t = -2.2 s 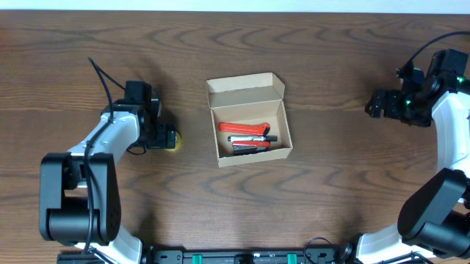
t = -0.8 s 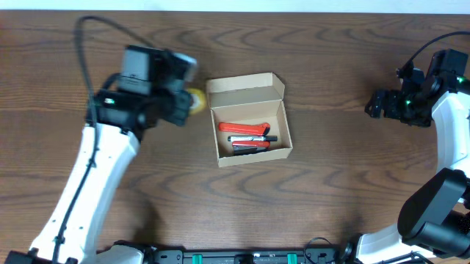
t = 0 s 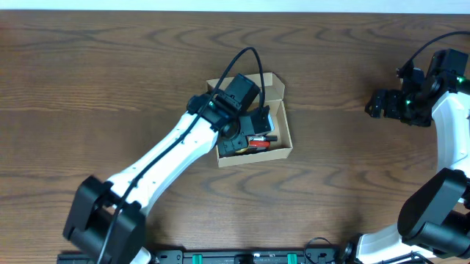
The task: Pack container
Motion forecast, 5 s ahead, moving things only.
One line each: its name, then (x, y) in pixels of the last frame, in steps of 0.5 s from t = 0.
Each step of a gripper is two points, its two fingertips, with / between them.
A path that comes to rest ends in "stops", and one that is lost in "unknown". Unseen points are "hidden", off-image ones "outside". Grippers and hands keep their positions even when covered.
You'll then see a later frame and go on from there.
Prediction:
yellow tape roll: (236, 144) (231, 145) hidden (228, 147) stops
robot's left gripper: (236, 133)/(236, 134) (233, 137)/(233, 138) (228, 125)/(236, 150) (221, 86)/(234, 112) (131, 65)/(132, 65) (127, 62)/(127, 62) (159, 84)/(159, 84) (184, 96)/(184, 96) (192, 107)/(192, 107) (201, 103)/(201, 103) (204, 103)/(204, 103)
robot's right gripper: (367, 108)/(402, 115) (367, 108)/(401, 115) (368, 108)/(401, 114) (371, 107)/(398, 113) (385, 88)/(385, 88) (356, 76)/(356, 76) (312, 89)/(312, 89) (297, 93)/(297, 93) (290, 100)/(290, 100) (284, 102)/(284, 102) (284, 102)/(284, 102)

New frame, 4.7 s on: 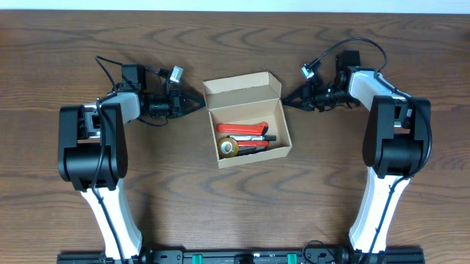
cardboard box with hinged lid: (248, 120) (248, 120) (248, 120) (248, 120) (245, 116) (243, 114) (246, 121) (249, 129) stops
robot's left gripper: (204, 103)/(204, 103) (204, 103)/(204, 103) (209, 110)/(209, 110) (209, 104)/(209, 104) (209, 101)/(210, 101) (209, 94)/(209, 94) (215, 81)/(215, 80) (235, 101)/(236, 101) (234, 128)/(237, 129) (182, 132)/(194, 136) (136, 120)/(153, 123)
robot's right gripper: (284, 102)/(284, 102) (284, 102)/(284, 102) (284, 101)/(284, 101) (274, 101)/(274, 101) (272, 96)/(272, 96) (269, 80)/(269, 80) (268, 81)/(268, 81) (274, 84)/(274, 84) (285, 91)/(285, 91) (292, 78)/(300, 75) (268, 89)/(268, 89)

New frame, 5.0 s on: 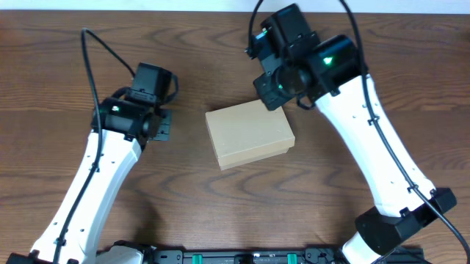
robot's left gripper: (136, 120)/(153, 123) (118, 119)/(135, 119) (117, 117)/(134, 117) (119, 117)/(136, 117) (119, 119)/(140, 119) (109, 101)/(148, 101) (104, 89)/(143, 83) (101, 149)/(141, 143) (95, 152)/(136, 144) (97, 159)/(138, 151) (97, 159)/(138, 151)
robot's right gripper: (268, 89)/(268, 89) (263, 104)/(263, 104) (262, 131)/(262, 131) (263, 139)/(263, 139) (254, 132)/(261, 130) (274, 70)/(310, 66) (364, 57)/(398, 68) (360, 115)/(397, 124) (352, 138)/(392, 146) stops

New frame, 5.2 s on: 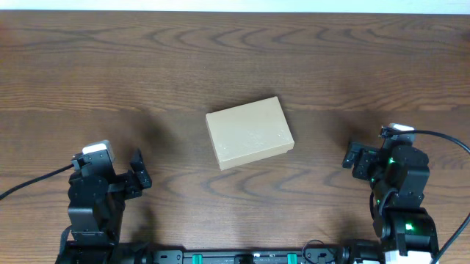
robot's left gripper: (97, 159)/(138, 151) (97, 159)/(138, 151) (97, 159)/(138, 151) (97, 159)/(138, 151) (97, 159)/(138, 151) (97, 159)/(138, 151) (94, 150)/(136, 142) (95, 139)/(137, 134) (110, 148)/(149, 145) (119, 148)/(157, 149) (120, 149)/(158, 149)
robot's right gripper: (351, 138)/(392, 147) (342, 126)/(389, 122) (325, 141)/(366, 135) (317, 152)/(356, 146) stops

